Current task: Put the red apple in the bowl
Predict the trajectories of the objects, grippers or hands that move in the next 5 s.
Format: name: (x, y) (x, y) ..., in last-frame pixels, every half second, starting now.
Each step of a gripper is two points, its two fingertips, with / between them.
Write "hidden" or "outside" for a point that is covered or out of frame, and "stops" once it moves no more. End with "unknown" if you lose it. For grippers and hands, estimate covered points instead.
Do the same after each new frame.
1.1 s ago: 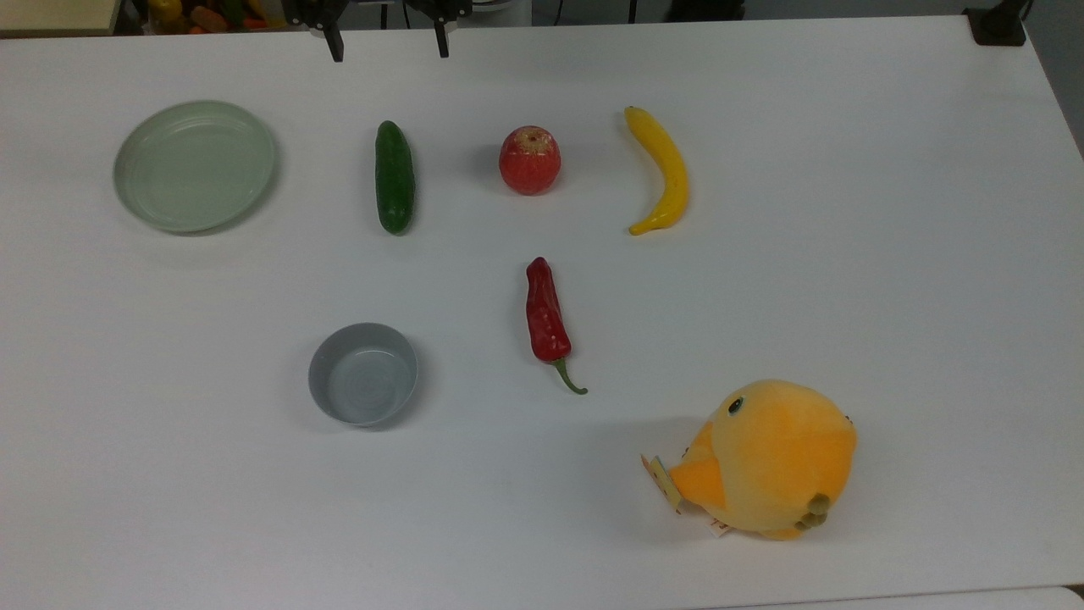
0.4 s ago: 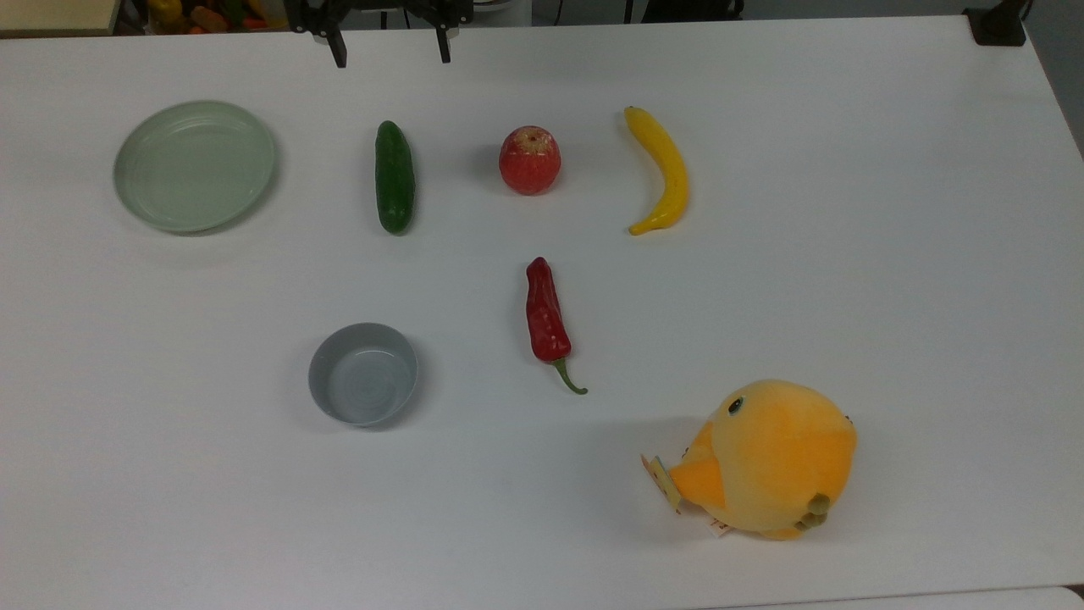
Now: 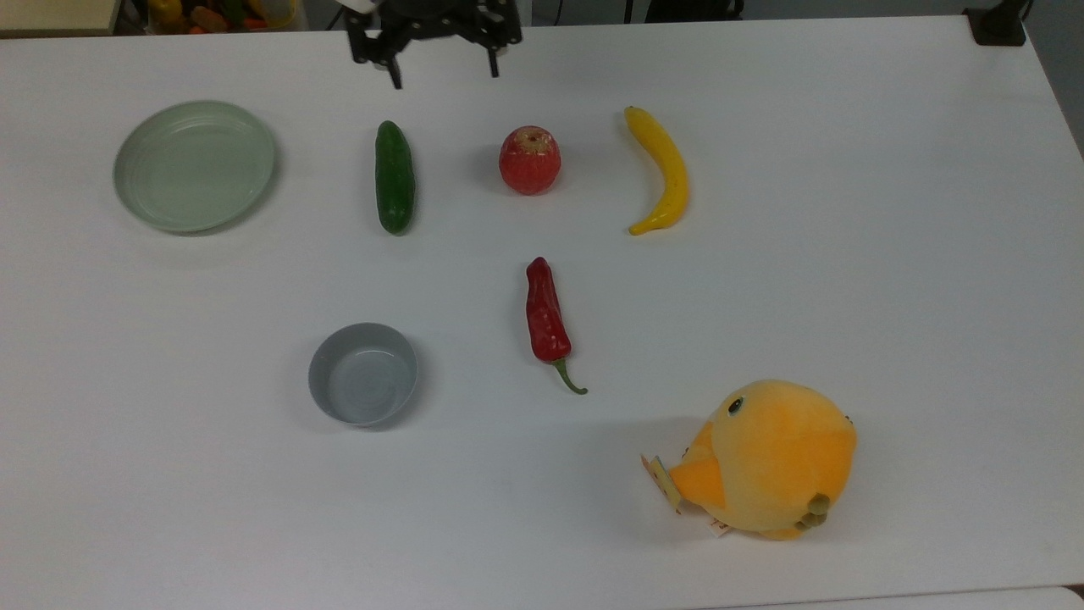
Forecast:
red apple: (530, 159) (530, 159) (530, 159) (530, 159) (529, 160) (528, 162) (530, 164) (517, 176) (464, 230) (425, 293) (398, 342)
gripper: (397, 80)/(485, 70) (475, 94)/(552, 76) (495, 101)/(564, 83) (492, 141)/(558, 127) (492, 154)/(558, 142) (499, 158)/(556, 148) (503, 159)/(554, 150) (495, 163)/(551, 154) (429, 219)/(495, 215) (391, 281)/(459, 279) (362, 339)/(428, 340)

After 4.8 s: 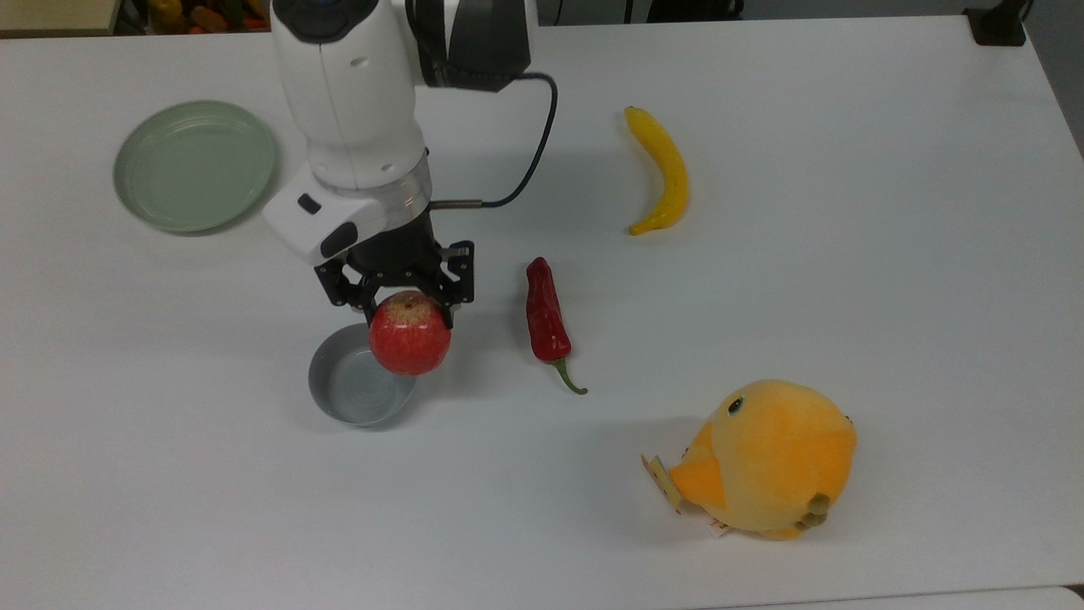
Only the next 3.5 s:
red apple: (410, 332) (377, 360) (357, 372) (357, 376) (356, 381) (356, 367) stops
gripper: (378, 320)/(445, 319) (347, 359)/(412, 361) (327, 358)/(389, 362) (331, 357)/(394, 361) (321, 351)/(400, 356) (305, 219)/(396, 226) (345, 42)/(441, 50) outside/(470, 3)

